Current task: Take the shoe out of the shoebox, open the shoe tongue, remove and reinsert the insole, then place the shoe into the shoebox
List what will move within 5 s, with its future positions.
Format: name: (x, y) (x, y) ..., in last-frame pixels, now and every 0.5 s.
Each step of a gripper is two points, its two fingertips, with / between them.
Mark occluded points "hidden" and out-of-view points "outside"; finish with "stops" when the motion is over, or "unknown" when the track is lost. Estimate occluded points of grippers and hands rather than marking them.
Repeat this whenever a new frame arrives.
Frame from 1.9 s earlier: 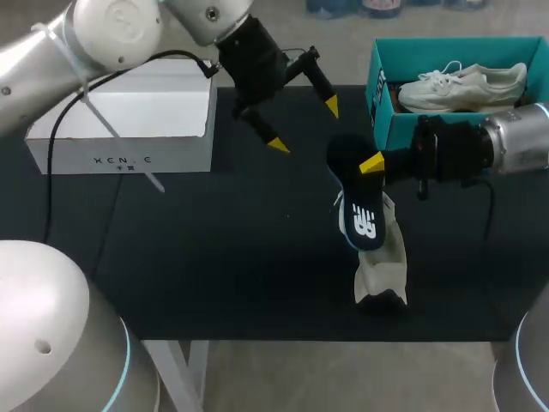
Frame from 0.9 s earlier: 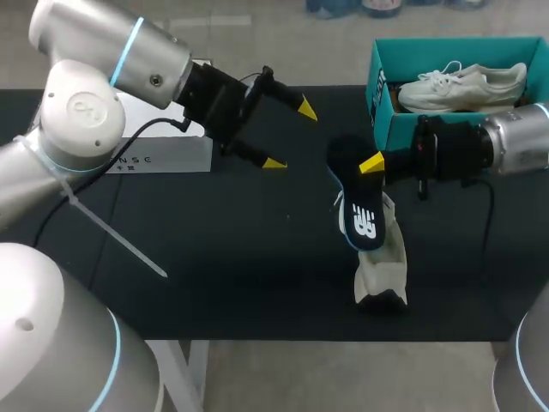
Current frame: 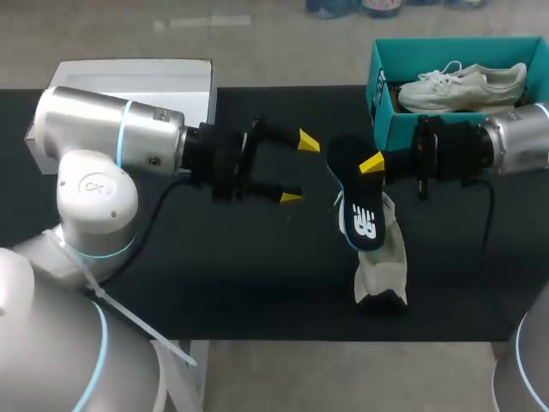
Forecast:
black insole: (358, 191) (358, 191) (358, 191) (358, 191) (358, 191) (356, 193) (352, 195) (349, 198) (346, 203) (346, 206) (347, 210)
robot's left gripper: (318, 151)/(303, 191) (326, 155)/(319, 194) (350, 158)/(343, 194) (352, 169)/(350, 182) (349, 173)/(348, 181) (352, 175)/(351, 177) (346, 180)/(345, 182) (339, 181)/(339, 183) (337, 188)/(337, 190) (334, 190)/(334, 192) (338, 193)/(337, 195)
robot's right gripper: (361, 171)/(361, 173) (361, 171)/(361, 173) (361, 171)/(361, 173) (361, 171)/(361, 173) (361, 171)/(361, 173) (362, 170)/(362, 175) (402, 155)/(407, 188) (422, 163)/(438, 190) (421, 167)/(441, 189) (442, 199)/(472, 197) (467, 218)/(495, 204)

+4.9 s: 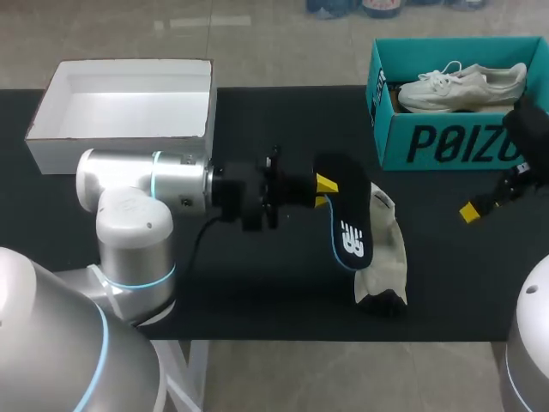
black insole: (347, 209) (349, 211) (352, 212) (352, 212) (352, 214) (359, 227) (376, 257) (382, 261) (394, 263) (388, 261) (383, 251)
robot's left gripper: (337, 191)/(336, 193) (341, 195)/(340, 197) (342, 194)/(341, 197) (342, 194)/(342, 197) (342, 194)/(342, 197) (346, 206)/(345, 209) (367, 242)/(366, 245) (370, 247)/(370, 249) (386, 249)/(386, 252) (379, 250)/(379, 252) (372, 242)/(372, 244)

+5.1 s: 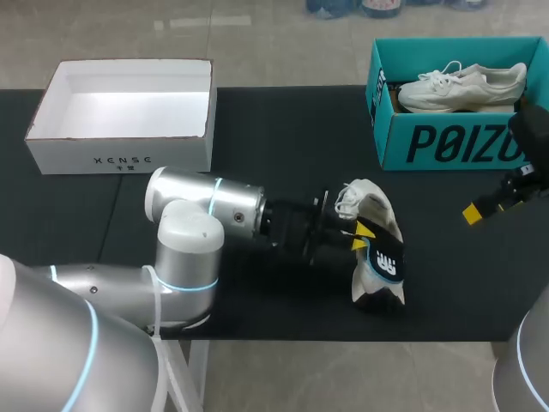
black insole: (382, 249) (387, 246) (383, 251) (386, 248) (386, 243) (387, 243) (384, 243) (383, 243) (384, 243) (384, 241) (383, 235)
robot's left gripper: (374, 240)/(374, 242) (382, 235)/(381, 237) (389, 221)/(379, 249) (388, 239)/(386, 245) (385, 238)/(384, 240) (386, 241)/(385, 243) (385, 232)/(377, 247) (391, 217)/(371, 257) (389, 230)/(378, 251) (380, 244)/(380, 246) (377, 235)/(376, 237)

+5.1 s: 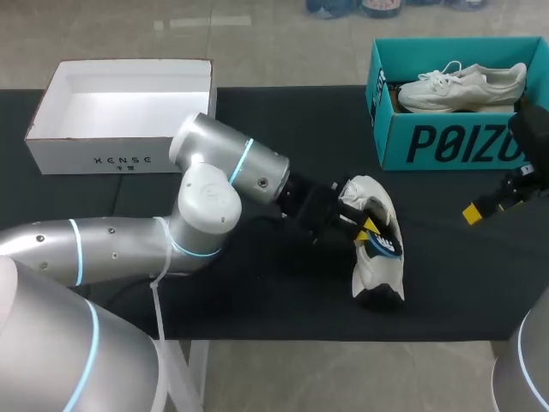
robot's left gripper: (378, 236)/(377, 238) (385, 227)/(372, 249) (386, 221)/(366, 258) (387, 233)/(377, 252) (388, 240)/(387, 242) (381, 237)/(380, 239) (388, 233)/(382, 243) (388, 221)/(377, 241) (388, 232)/(378, 250) (380, 239)/(379, 240) (380, 232)/(378, 234)

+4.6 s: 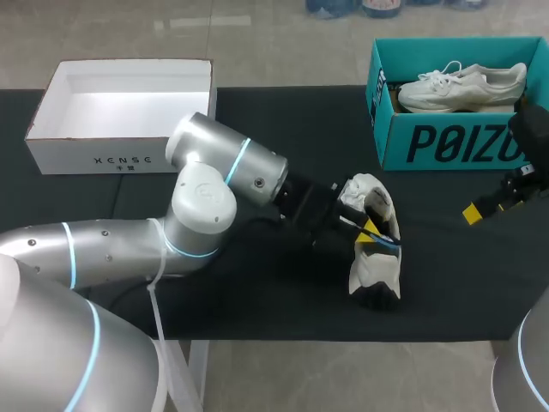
robot's left gripper: (379, 238)/(378, 239) (382, 235)/(381, 237) (382, 235)/(373, 248) (386, 218)/(359, 254) (379, 216)/(341, 244) (380, 215)/(340, 241) (394, 226)/(349, 242) (386, 238)/(372, 242) (376, 258)/(376, 258) (380, 266)/(380, 266) (383, 260)/(383, 260)

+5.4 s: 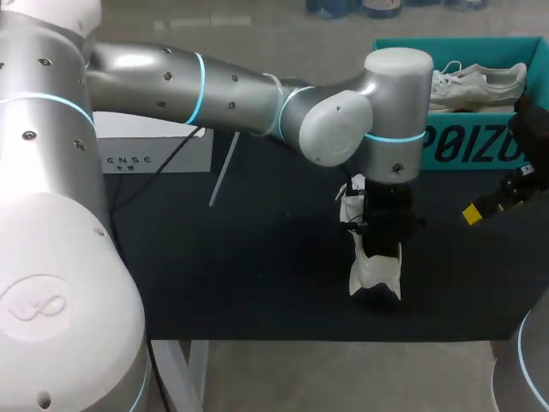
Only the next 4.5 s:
robot's left gripper: (380, 269)/(380, 269) (381, 251)/(381, 251) (376, 226)/(376, 226) (377, 231)/(377, 231) (388, 235)/(358, 239) (392, 216)/(349, 221) (385, 188)/(349, 193) (369, 193)/(366, 194) (367, 218)/(367, 218) (355, 233)/(355, 233)

